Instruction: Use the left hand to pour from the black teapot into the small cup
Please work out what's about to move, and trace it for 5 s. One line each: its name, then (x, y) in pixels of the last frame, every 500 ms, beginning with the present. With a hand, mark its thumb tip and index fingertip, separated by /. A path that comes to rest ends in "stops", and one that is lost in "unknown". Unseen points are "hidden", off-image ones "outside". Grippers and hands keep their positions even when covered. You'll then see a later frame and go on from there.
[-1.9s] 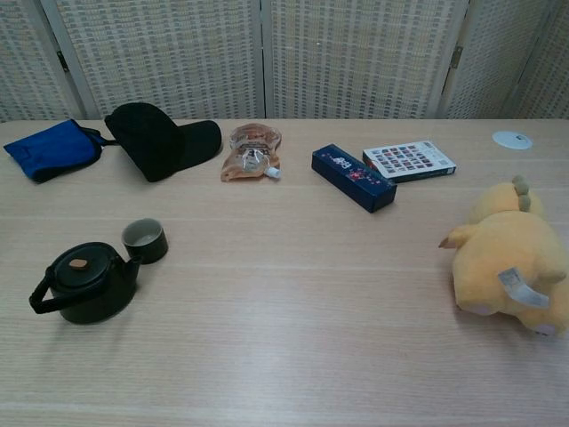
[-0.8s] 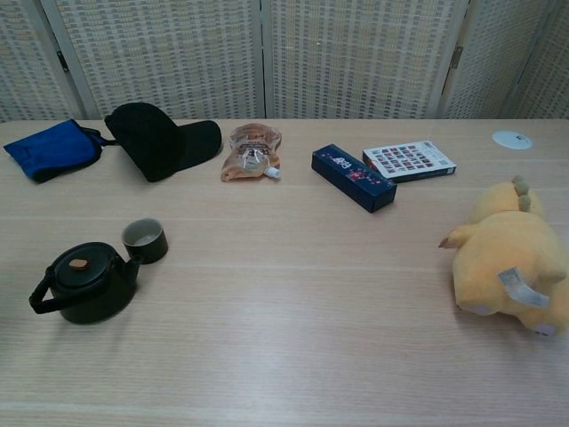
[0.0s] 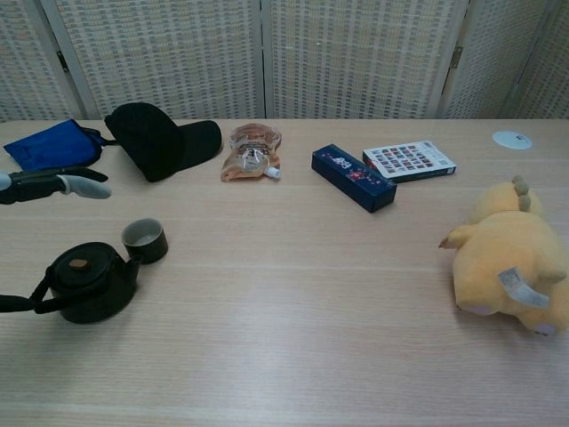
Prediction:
black teapot: (90, 283) (90, 283) (90, 283) (87, 268) (88, 244) (92, 232) stops
left robot hand: (34, 304)/(109, 193) (70, 326)/(147, 217) (87, 315)/(156, 219) (78, 292)/(141, 206) (61, 270)/(113, 188) (56, 252)/(102, 173) (42, 250)/(75, 201) (35, 266)/(67, 220) (35, 275)/(63, 231) (39, 286)/(65, 245) (44, 297)/(67, 257)

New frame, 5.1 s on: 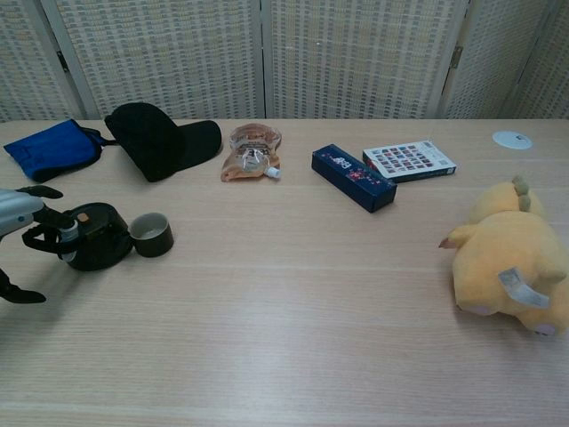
black teapot: (90, 236) (90, 238) (90, 241) (88, 243) (80, 244) (64, 239) (51, 222) (46, 209) (55, 205) (68, 199) (79, 195)
left robot hand: (44, 299)/(68, 260) (43, 308)/(60, 271) (43, 312)/(45, 280) (59, 299)/(28, 265) (84, 226)/(21, 238) (83, 188)/(11, 209) (72, 173)/(3, 178) (63, 167)/(0, 161) (74, 166)/(10, 159) (94, 168)/(30, 160) (111, 172)/(55, 163)

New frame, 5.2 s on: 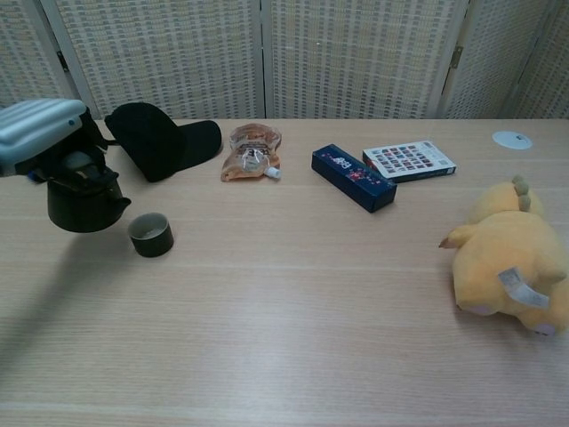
black teapot: (84, 195) (94, 193) (99, 188) (102, 187) (98, 185) (93, 181) (90, 178) (89, 176) (89, 175) (91, 178) (94, 180)
left robot hand: (117, 174)/(65, 165) (128, 178)/(77, 169) (135, 180)/(85, 172) (140, 184)/(91, 176) (136, 185)/(88, 176) (131, 183)/(83, 175) (129, 180)/(81, 172) stops

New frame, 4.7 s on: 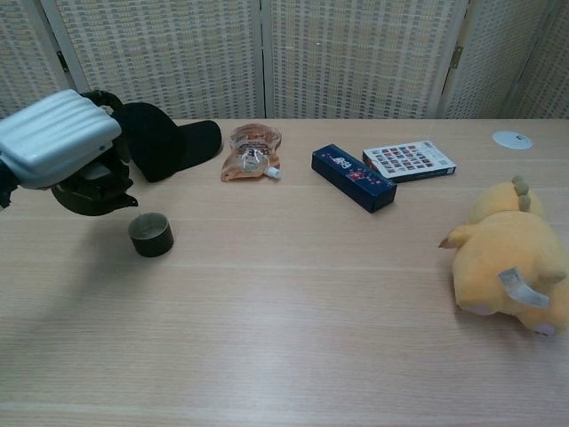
black teapot: (92, 180) (94, 180) (88, 177) (88, 183) (64, 187) (57, 200) (54, 219) (54, 227) stops
left robot hand: (132, 181)/(83, 173) (131, 173)/(79, 165) (116, 156)/(58, 149) (100, 145)/(38, 138) (87, 134)/(16, 140) (76, 136)/(7, 158) (80, 160)/(8, 180) (80, 169)/(9, 189) (80, 174)/(19, 197) (77, 171)/(39, 198) (64, 152)/(55, 176)

